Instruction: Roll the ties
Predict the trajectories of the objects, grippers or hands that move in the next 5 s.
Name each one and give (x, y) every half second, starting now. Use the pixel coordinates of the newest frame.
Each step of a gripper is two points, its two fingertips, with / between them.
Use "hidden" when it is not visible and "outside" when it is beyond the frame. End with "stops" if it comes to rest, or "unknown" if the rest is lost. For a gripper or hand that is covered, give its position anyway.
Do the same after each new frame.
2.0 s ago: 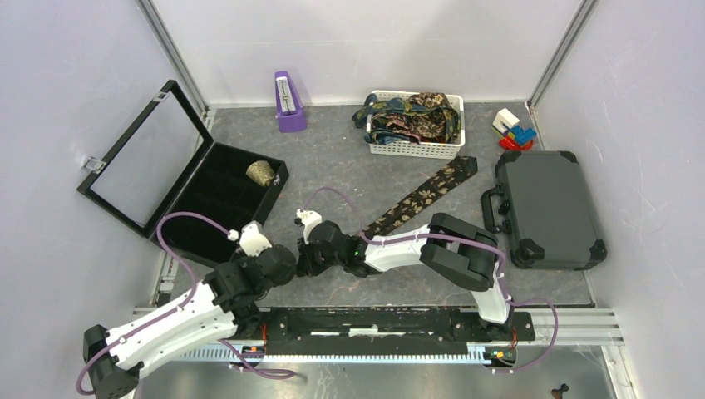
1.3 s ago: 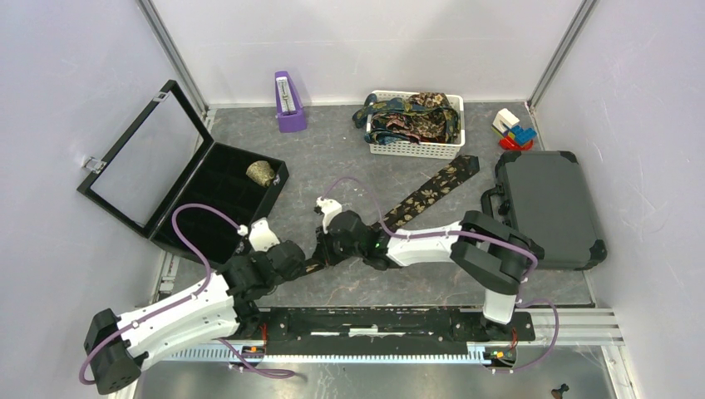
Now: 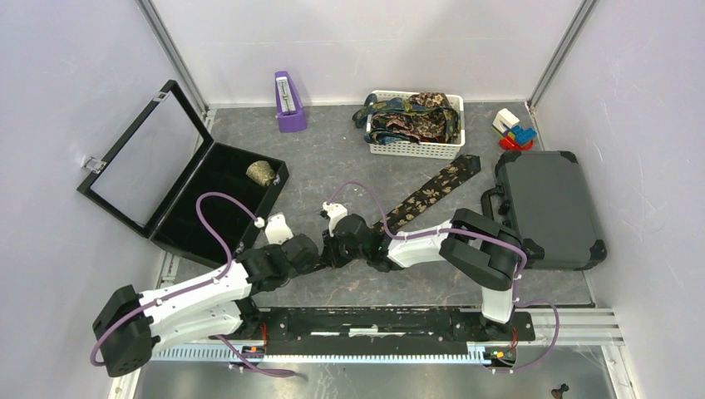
robot's left gripper: (303, 260)/(303, 260) (300, 260)/(312, 255) (303, 257)/(311, 254) (305, 257)/(305, 257) (305, 258)/(305, 258) (306, 258)/(306, 258) (306, 257)/(306, 257) (293, 260)/(310, 252) (291, 263)/(306, 254) (292, 270)/(305, 262) (299, 266)/(308, 259)

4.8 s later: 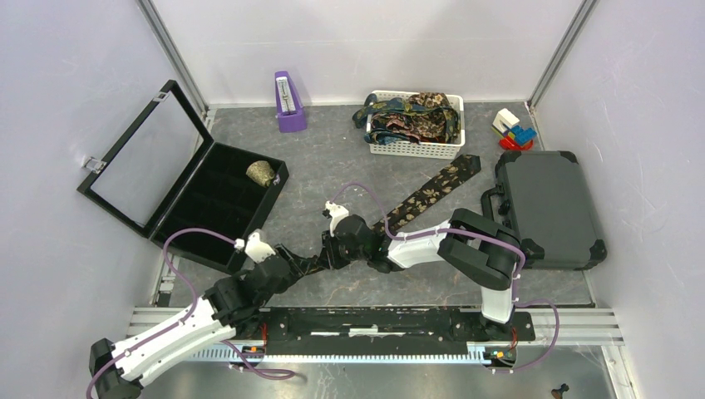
robot's right gripper: (318, 262)/(320, 261) (318, 262)/(320, 261) (318, 261)/(320, 261) (318, 262)/(320, 261) (318, 262)/(320, 261) (319, 262)/(320, 261) (318, 258)/(325, 254) (309, 252)/(314, 248) (313, 259)/(318, 256) (318, 259)/(322, 256) (326, 253)/(330, 251)

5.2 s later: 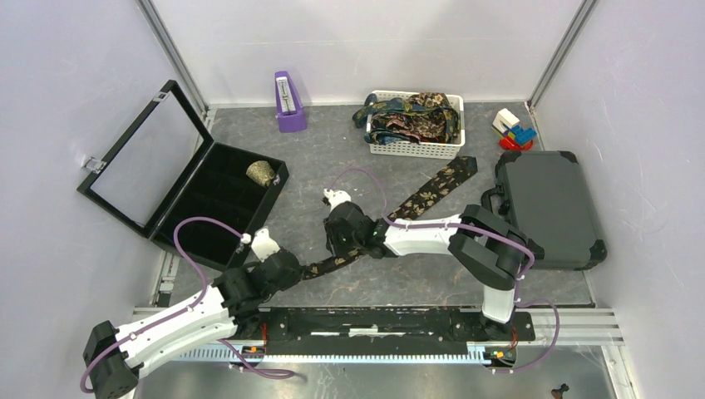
robot's left gripper: (299, 269)/(301, 268) (299, 268)/(300, 267) (297, 268)/(299, 267) (294, 267)/(296, 266) (292, 267)/(294, 266) (291, 267)/(293, 266) (288, 266)/(290, 266) (286, 266)/(288, 266) (285, 269)/(287, 268) (291, 266)/(293, 265) (300, 262)/(302, 262)
robot's right gripper: (329, 244)/(333, 242) (341, 247)/(345, 245) (328, 253)/(331, 251) (308, 266)/(310, 265) (305, 265)/(306, 264) (302, 267)/(303, 266) (297, 268)/(298, 268) (292, 270)/(293, 270) (292, 273)/(293, 273) (303, 268)/(304, 267) (328, 261)/(329, 260)

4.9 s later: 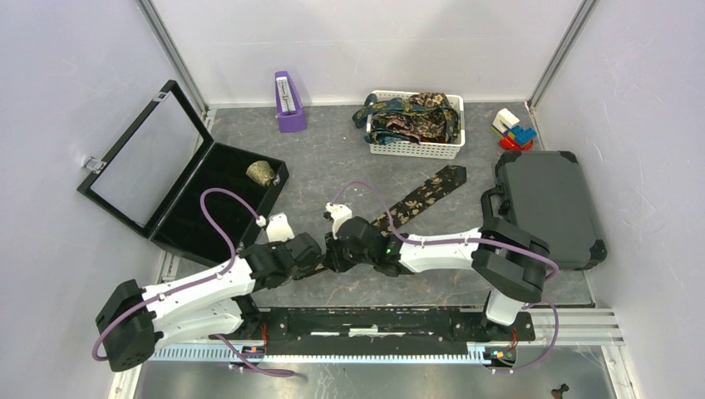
robot's left gripper: (299, 263)/(301, 262) (298, 265)/(313, 260) (296, 262)/(314, 256) (286, 257)/(289, 256) (285, 264)/(285, 264) (296, 261)/(296, 261) stops
robot's right gripper: (324, 261)/(325, 261) (330, 261)/(331, 260) (329, 260)/(330, 259) (324, 258)/(326, 257) (317, 258)/(319, 256) (320, 256)/(323, 254) (322, 260)/(328, 257) (310, 268)/(318, 265) (309, 273)/(317, 271) (304, 272)/(311, 270) (304, 272)/(308, 270)

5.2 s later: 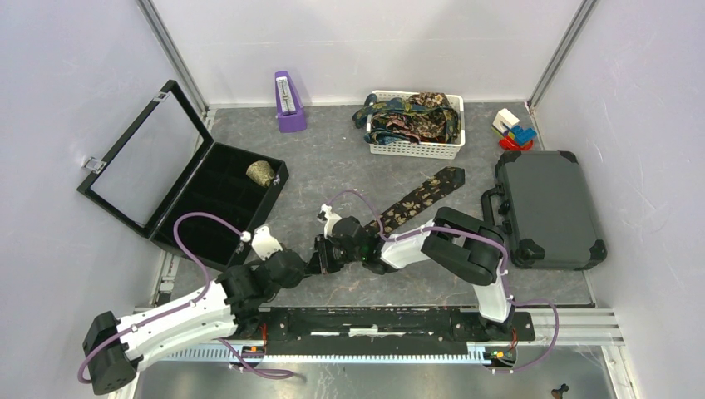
robot's left gripper: (300, 264)/(300, 264) (288, 266)/(304, 258) (284, 271)/(296, 264) (287, 274)/(297, 267) (297, 271)/(307, 264) (301, 268)/(310, 261) (307, 263)/(313, 258) (306, 266)/(313, 259) (307, 264)/(311, 260) (309, 261)/(311, 259) (303, 265)/(304, 263)
robot's right gripper: (305, 272)/(307, 271) (306, 271)/(306, 271) (308, 268)/(309, 268) (309, 268)/(309, 268) (317, 263)/(317, 263) (323, 261)/(323, 261) (323, 260)/(323, 260) (323, 260)/(323, 260) (323, 260)/(324, 260) (322, 260)/(326, 259) (332, 255)/(336, 254)

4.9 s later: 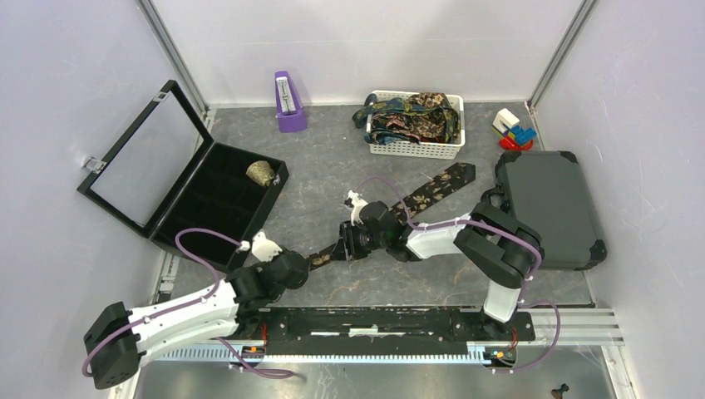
dark tie with gold flowers: (400, 214) (395, 216) (392, 217) (391, 217) (390, 218) (390, 218) (389, 219) (386, 220) (383, 221) stops
robot's left gripper: (305, 263)/(306, 262) (299, 267)/(301, 266) (295, 269)/(297, 268) (294, 269)/(296, 268) (293, 270)/(295, 269) (294, 269)/(295, 268) (294, 267)/(296, 266) (290, 266)/(292, 265) stops
robot's right gripper: (332, 257)/(337, 255) (315, 252)/(316, 252) (313, 262)/(313, 262) (314, 259)/(314, 259) (311, 263)/(313, 262) (307, 262)/(309, 260) (304, 263)/(305, 262) (300, 263)/(301, 262) (295, 265)/(296, 265) (295, 266)/(296, 266) (299, 270)/(300, 270)

